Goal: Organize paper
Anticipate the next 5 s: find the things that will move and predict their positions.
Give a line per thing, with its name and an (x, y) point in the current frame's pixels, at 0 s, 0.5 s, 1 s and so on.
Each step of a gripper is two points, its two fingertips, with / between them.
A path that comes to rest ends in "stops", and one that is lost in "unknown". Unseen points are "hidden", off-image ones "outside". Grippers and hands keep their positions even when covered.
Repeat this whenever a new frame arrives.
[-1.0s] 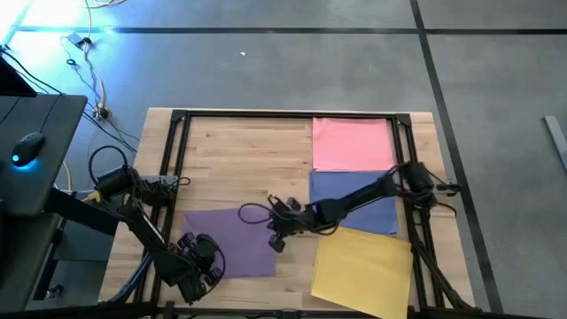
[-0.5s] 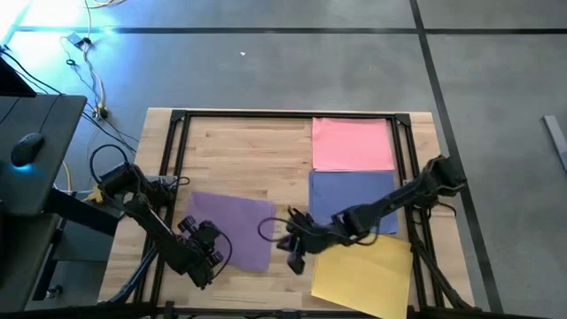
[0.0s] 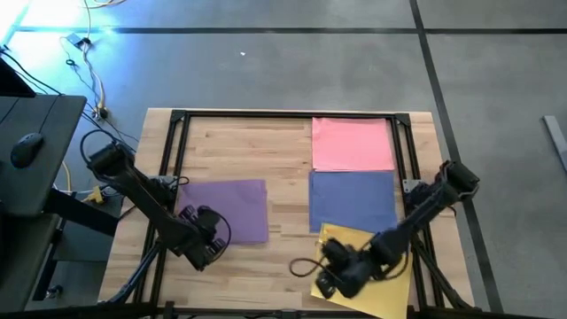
robot's left gripper: (214, 227)/(214, 227) (220, 237)/(220, 237) (220, 244)/(220, 244) (222, 246)/(222, 246) (220, 227)/(220, 227) (199, 170)/(199, 170) (209, 184)/(209, 184) (220, 176)/(220, 176) (224, 181)/(224, 181) stops
robot's right gripper: (320, 275)/(320, 275) (354, 268)/(354, 268) (346, 277)/(346, 277) (348, 276)/(348, 276) (351, 246)/(351, 246) (372, 189)/(372, 189) (353, 180)/(353, 180) (350, 167)/(350, 167) (351, 172)/(351, 172) (358, 169)/(358, 169) (357, 180)/(357, 180)

